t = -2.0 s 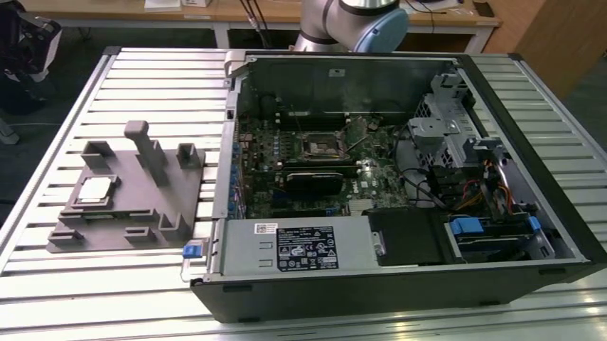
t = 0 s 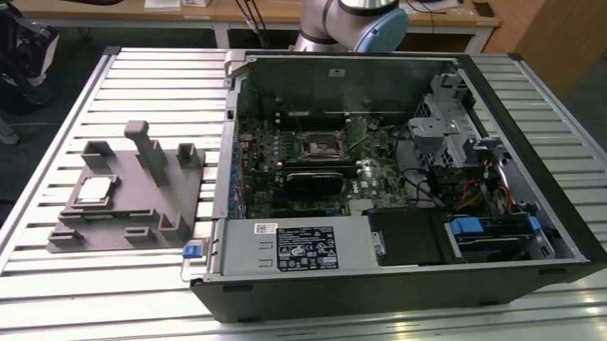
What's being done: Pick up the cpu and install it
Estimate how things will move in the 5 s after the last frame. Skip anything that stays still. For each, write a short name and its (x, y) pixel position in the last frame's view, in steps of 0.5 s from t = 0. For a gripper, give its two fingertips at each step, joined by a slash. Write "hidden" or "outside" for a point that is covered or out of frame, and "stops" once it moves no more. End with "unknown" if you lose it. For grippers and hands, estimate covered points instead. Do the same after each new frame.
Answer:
gripper: (55, 109)/(54, 109) (56, 112)/(56, 112) (58, 114)/(57, 114) (59, 115)/(58, 115) (60, 117)/(60, 117) (61, 119)/(61, 119) (62, 120)/(62, 120) (64, 123)/(63, 123) (65, 127)/(65, 127) (72, 131)/(62, 130) (80, 135)/(57, 135)

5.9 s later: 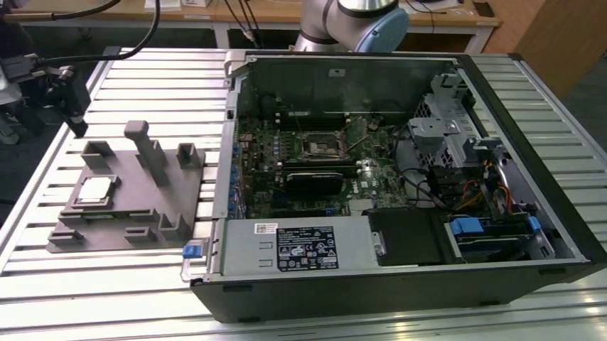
gripper: (89, 141)/(50, 140) (90, 145)/(52, 143) (92, 148)/(54, 147) (93, 150)/(56, 149) (94, 152)/(57, 151) (95, 154)/(58, 152) (96, 156)/(59, 155) (97, 158)/(60, 156) (98, 159)/(61, 158) stops

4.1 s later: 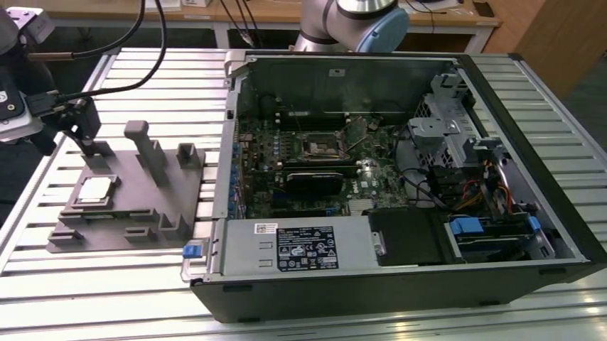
gripper: (98, 160)/(61, 158) (99, 161)/(62, 160) (100, 163)/(63, 161) (100, 165)/(65, 163) (101, 166)/(66, 165) (102, 168)/(67, 166) (103, 169)/(68, 168) (104, 172)/(69, 170) (106, 176)/(72, 175) (108, 178)/(74, 177) (110, 181)/(76, 180)

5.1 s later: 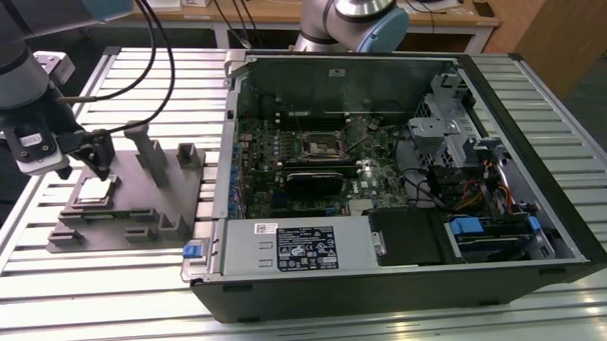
gripper: (110, 182)/(77, 181) (112, 184)/(79, 183) (116, 186)/(78, 185) (117, 188)/(77, 188) (118, 190)/(79, 190) (120, 192)/(80, 192) (118, 193)/(84, 193) (118, 193)/(84, 193) (116, 194)/(87, 194) stops

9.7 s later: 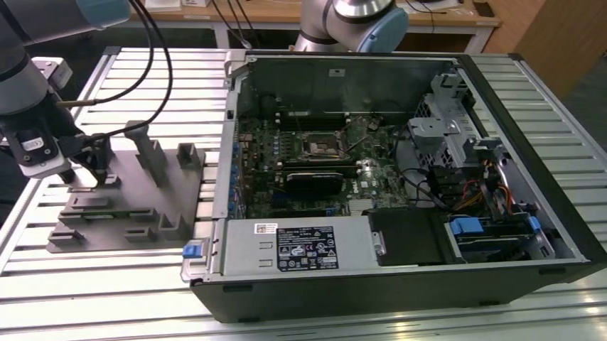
silver square CPU: (85, 177) (84, 176) (83, 174) (82, 173) (81, 172) (80, 170) (79, 168) stops
gripper: (107, 184)/(80, 184) (106, 182)/(78, 182) (105, 181)/(77, 181) (104, 180)/(77, 180) (103, 179)/(76, 179) (102, 177)/(74, 177) (101, 176)/(73, 176) stops

